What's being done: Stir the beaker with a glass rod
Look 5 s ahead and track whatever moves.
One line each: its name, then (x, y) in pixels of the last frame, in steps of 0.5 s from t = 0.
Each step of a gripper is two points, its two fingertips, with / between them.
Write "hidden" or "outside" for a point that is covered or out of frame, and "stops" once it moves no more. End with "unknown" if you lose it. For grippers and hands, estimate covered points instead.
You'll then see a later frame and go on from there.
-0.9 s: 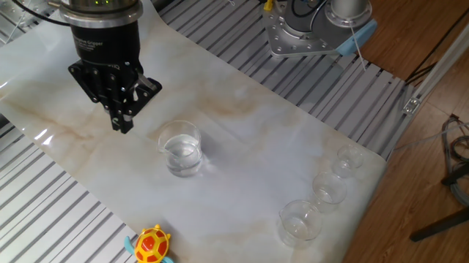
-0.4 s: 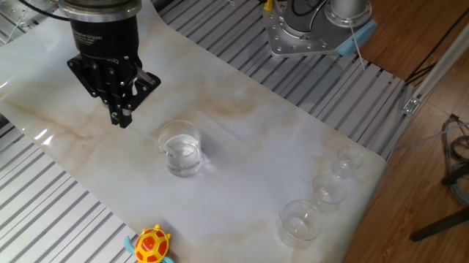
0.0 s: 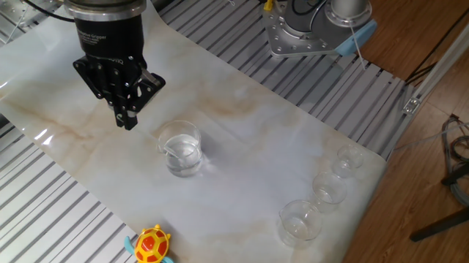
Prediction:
glass rod: (146, 132) (140, 130) (143, 129) (147, 128) (150, 127) (153, 126) (154, 127) (155, 128) (157, 128) stops
gripper: (127, 120)/(126, 120) (120, 120)/(119, 119) (124, 114)/(123, 114) (128, 115)/(127, 115) (131, 114)/(130, 113) (133, 111)/(132, 111) (135, 113)/(135, 113) (135, 115)/(135, 114) (138, 115)/(138, 115) (143, 116)/(143, 116) (144, 116)/(144, 116)

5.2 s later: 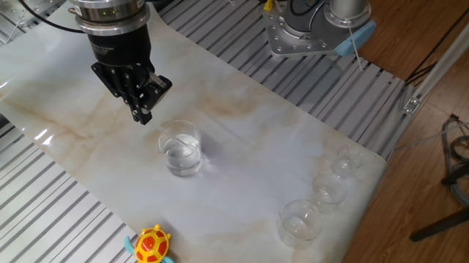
glass rod: (160, 128) (159, 127) (158, 126) (158, 127) (159, 127) (160, 127) (144, 146) (137, 146) stops
gripper: (143, 116)/(143, 116) (141, 115)/(141, 115) (140, 114)/(140, 114) (141, 115)/(139, 114) (144, 116)/(138, 114) (146, 116)/(137, 113) (147, 117)/(136, 112) (148, 117)/(135, 112) (146, 114)/(132, 109) (129, 107)/(129, 107) (119, 102)/(119, 102)

